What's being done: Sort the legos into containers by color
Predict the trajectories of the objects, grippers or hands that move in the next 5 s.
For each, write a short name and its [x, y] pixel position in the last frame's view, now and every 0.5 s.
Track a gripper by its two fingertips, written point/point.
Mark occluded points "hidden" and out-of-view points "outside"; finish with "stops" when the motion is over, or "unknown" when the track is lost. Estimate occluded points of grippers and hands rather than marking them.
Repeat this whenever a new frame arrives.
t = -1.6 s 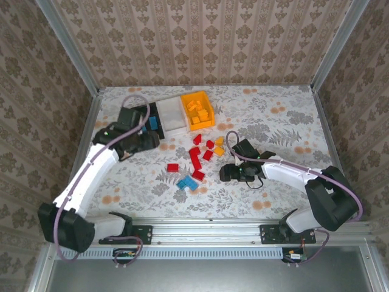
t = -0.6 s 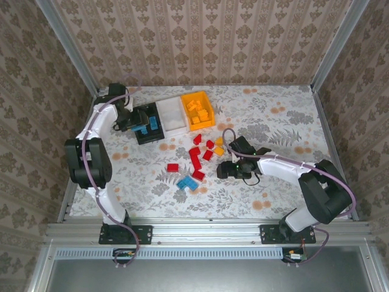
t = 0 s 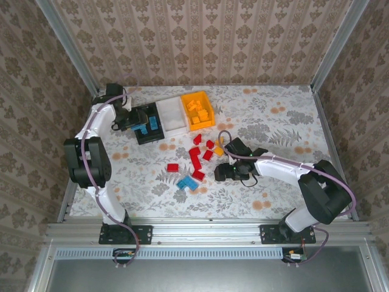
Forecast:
blue rectangular lego brick: [138, 126] [145, 127] [152, 128] hidden hidden [154, 128] stops
robot's left gripper: [133, 126]/[144, 123] [133, 125]/[147, 119] [131, 125]/[147, 117] [144, 121]/[162, 118] [150, 134]/[170, 134] [145, 162]/[165, 160] [145, 162]/[165, 161] [144, 164]/[164, 162] [143, 165]/[163, 162] [140, 165]/[159, 161] [147, 167]/[166, 165]
robot's right gripper: [218, 177]/[233, 176] [215, 177]/[230, 175] [211, 177]/[227, 175] [212, 174]/[227, 172] [206, 168]/[220, 165] [195, 176]/[206, 172] [197, 179]/[206, 175] [201, 177]/[208, 174] [186, 145]/[194, 143] [172, 121]/[181, 120] [174, 122]/[185, 122]

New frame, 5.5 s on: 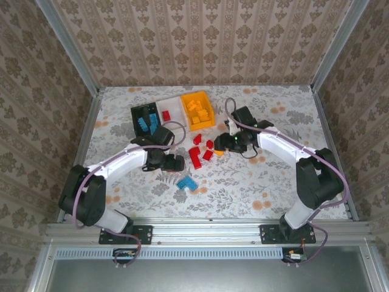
red lego brick: [173, 168] [173, 168] [173, 168] hidden hidden hidden [175, 119] stops
robot's left gripper: [160, 166]/[179, 167] [165, 167]/[181, 168] [168, 168]/[177, 168] [169, 152]/[178, 152] [162, 114]/[172, 114] [163, 114]/[174, 114] [159, 121]/[173, 121] [147, 142]/[162, 141] [135, 155]/[151, 151] [135, 153]/[151, 148] [136, 153]/[152, 148]
robot's right gripper: [216, 148]/[226, 149] [220, 157]/[230, 158] [220, 155]/[229, 157] [220, 155]/[229, 157] [222, 159]/[231, 160] [223, 160]/[233, 161] [223, 159]/[235, 160] [200, 159]/[212, 157] [190, 168]/[202, 164] [192, 165]/[203, 162] [197, 164]/[204, 162]

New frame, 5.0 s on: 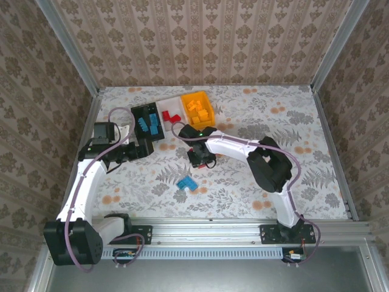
long red lego brick: [199, 161] [182, 145] hidden [173, 121] stops
small blue lego brick: [181, 184] [181, 184] [181, 184] [181, 184] [181, 184] hidden hidden hidden hidden hidden [137, 122]
robot's left gripper: [136, 153]/[152, 148] [135, 152]/[152, 147] [135, 152]/[153, 147] [136, 153]/[153, 148] [141, 154]/[158, 150] [171, 175]/[188, 183] [175, 182]/[188, 191] [176, 184]/[185, 190] [176, 178]/[181, 181] [130, 129]/[135, 126] [141, 117]/[142, 112]
robot's right gripper: [197, 164]/[203, 161] [173, 139]/[179, 138] [165, 118]/[171, 118] [171, 109]/[180, 111] [174, 113]/[184, 115] [215, 143]/[225, 143] [222, 152]/[232, 153] [223, 151]/[233, 152] [223, 150]/[233, 152] [222, 151]/[232, 152] [223, 154]/[234, 155]

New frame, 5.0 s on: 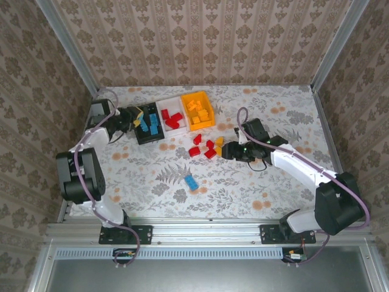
small blue lego brick: [137, 122] [144, 123] [148, 124] stops
long blue lego brick: [191, 182] [191, 182] [191, 182] [191, 182] hidden hidden hidden hidden hidden hidden [140, 114]
robot's left gripper: [141, 118]/[142, 112] [144, 117]/[144, 108] [144, 118]/[144, 108] [159, 115]/[171, 108] [182, 155]/[194, 170] [189, 174]/[199, 191] [186, 175]/[197, 191] [188, 179]/[196, 191] [177, 167]/[187, 174] [130, 117]/[141, 112] [135, 116]/[144, 110]
robot's right gripper: [223, 154]/[234, 155] [223, 155]/[234, 156] [223, 155]/[234, 156] [224, 155]/[235, 156] [225, 154]/[240, 156] [228, 158]/[244, 160] [228, 158]/[244, 160] stops

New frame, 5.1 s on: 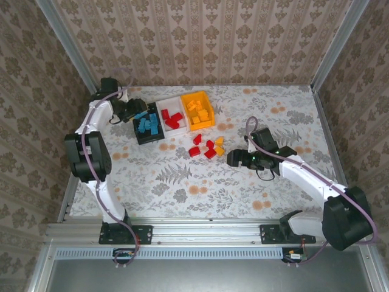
long blue lego brick: [140, 114] [146, 130] stops
robot's left gripper: [136, 116]/[146, 110] [136, 116]/[149, 108] [138, 117]/[152, 111] [135, 139]/[151, 137] [138, 148]/[154, 146] [140, 148]/[156, 145] [140, 148]/[156, 146] [141, 149]/[156, 147] [141, 150]/[157, 147] [143, 152]/[159, 150] [142, 153]/[159, 151]
robot's right gripper: [230, 160]/[247, 162] [230, 161]/[247, 163] [225, 149]/[243, 152] [210, 141]/[227, 140] [212, 139]/[225, 138] [218, 141]/[227, 140] [223, 141]/[230, 141] [215, 109]/[222, 110] [193, 98]/[199, 97] [196, 103]/[202, 103] [195, 104]/[202, 104]

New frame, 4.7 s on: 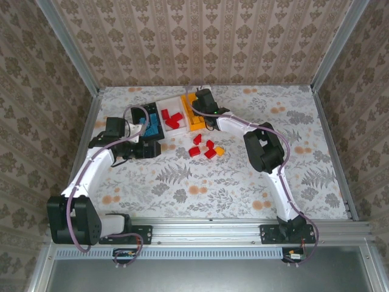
red lego brick: [210, 154] [210, 154] [210, 154] [210, 154] [210, 154] [209, 154] [208, 153] [204, 154] [202, 155] stops
robot's right gripper: [196, 104]/[202, 103] [194, 104]/[202, 103] [191, 102]/[204, 101] [196, 78]/[210, 79] [216, 141]/[231, 140] [218, 152]/[229, 150] [217, 152]/[228, 148] [213, 152]/[222, 149] [213, 155]/[222, 153] stops

